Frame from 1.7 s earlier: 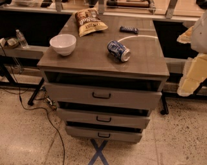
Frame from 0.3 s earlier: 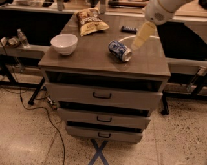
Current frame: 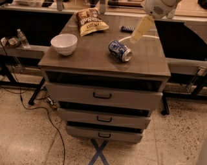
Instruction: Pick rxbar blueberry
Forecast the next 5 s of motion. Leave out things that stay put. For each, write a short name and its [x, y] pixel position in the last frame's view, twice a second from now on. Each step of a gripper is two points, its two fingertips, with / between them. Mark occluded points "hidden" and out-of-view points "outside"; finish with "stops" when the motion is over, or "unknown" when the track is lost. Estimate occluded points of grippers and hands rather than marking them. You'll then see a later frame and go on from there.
dark blue RXBAR blueberry bar: [130, 30] [129, 30] [129, 30] [129, 30] [129, 30] [129, 30] [129, 30] [129, 30] [129, 30] [127, 30] [124, 31]
robot gripper with yellow fingers: [133, 42]/[142, 5] [131, 41]/[143, 5] [127, 39]/[141, 7] [122, 36]/[139, 10] [117, 33]/[136, 12] [116, 30]/[135, 14] [115, 27]/[134, 15] [118, 29]/[136, 19] [121, 31]/[133, 24] [122, 32]/[130, 27] [123, 32]/[127, 28]

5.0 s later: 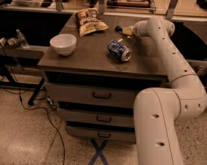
dark blue RXBAR blueberry bar: [124, 31] [124, 30] [127, 28] [131, 30] [131, 33] stops
robot gripper with yellow fingers: [123, 32]/[127, 28] [124, 31]/[127, 28] [127, 26]/[129, 23] [134, 14]/[136, 12] [141, 3]/[142, 1] [136, 6]/[138, 4] [130, 14]/[137, 10] [124, 23]/[138, 16] [125, 28]/[138, 21] [127, 31]/[136, 25] [128, 34]/[134, 29]

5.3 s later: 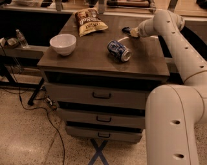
robot gripper with yellow fingers: [131, 33]/[133, 30] [131, 33]/[133, 31] [131, 33]/[133, 31] [131, 33]/[133, 31] [131, 33]/[133, 31] [131, 33]/[133, 31] [131, 33]/[133, 31] [121, 35]/[135, 24] [119, 35]/[136, 23] [120, 35]/[137, 24] [122, 35]/[140, 24]

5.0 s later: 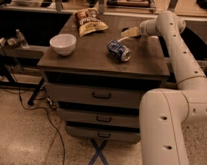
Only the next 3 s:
dark blue RXBAR blueberry bar: [131, 33] [131, 33] [131, 33] [132, 32] [134, 31] [136, 26] [138, 17]
robot gripper with yellow fingers: [122, 35]/[140, 24] [124, 35]/[140, 25] [126, 35]/[137, 28] [131, 33]/[134, 30] [133, 30]/[135, 27] [136, 24]/[138, 22] [139, 14]/[141, 12]

